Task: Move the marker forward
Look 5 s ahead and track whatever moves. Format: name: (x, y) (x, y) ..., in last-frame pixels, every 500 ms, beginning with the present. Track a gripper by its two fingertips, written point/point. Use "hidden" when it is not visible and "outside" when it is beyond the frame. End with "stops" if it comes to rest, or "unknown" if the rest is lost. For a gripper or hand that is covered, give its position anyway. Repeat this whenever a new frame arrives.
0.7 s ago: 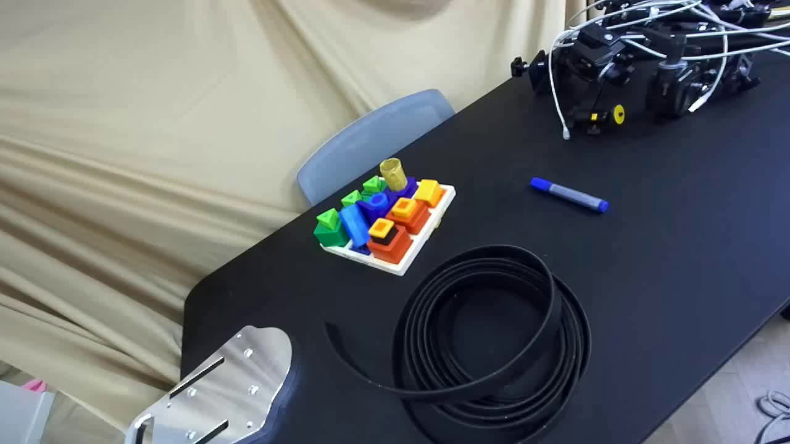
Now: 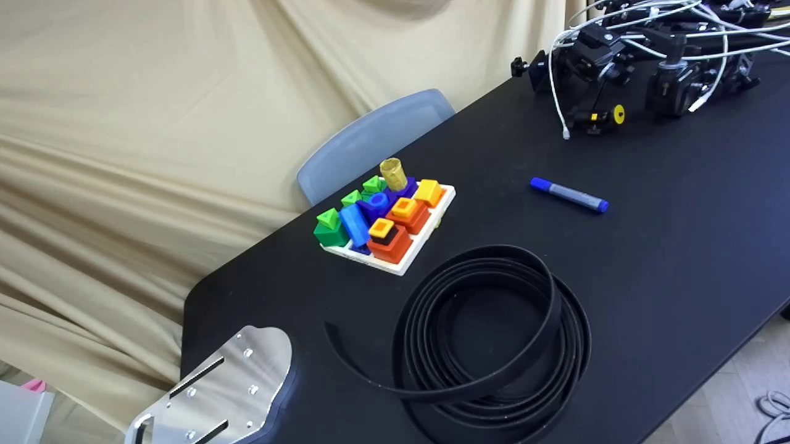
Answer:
black robot gripper: outside outside outside (682, 41)/(712, 20) (642, 66)/(672, 41) (564, 117)/(596, 88) (538, 163)/(568, 133) (529, 188)/(559, 157) (532, 192)/(550, 172) (538, 189)/(547, 179) (546, 181)/(553, 173)

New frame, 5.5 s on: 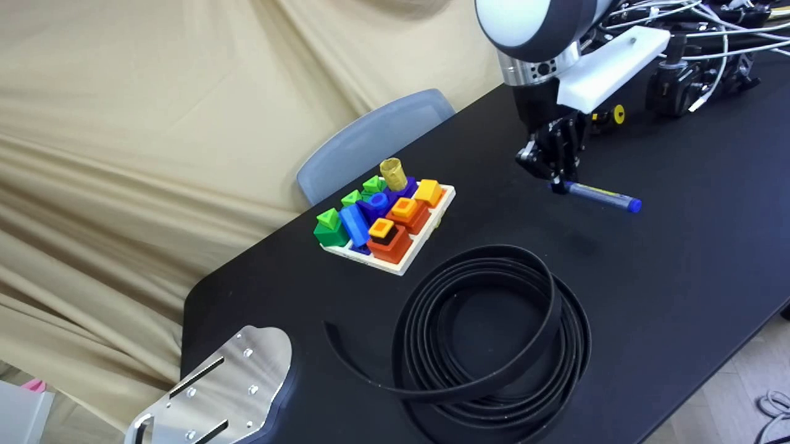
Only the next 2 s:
blue-capped marker: (597, 195) (609, 232) (613, 255) stops
black robot gripper: (558, 191)/(567, 183) (571, 222)/(579, 214) (573, 243)/(591, 229) (557, 244)/(599, 215) (541, 231)/(594, 195)

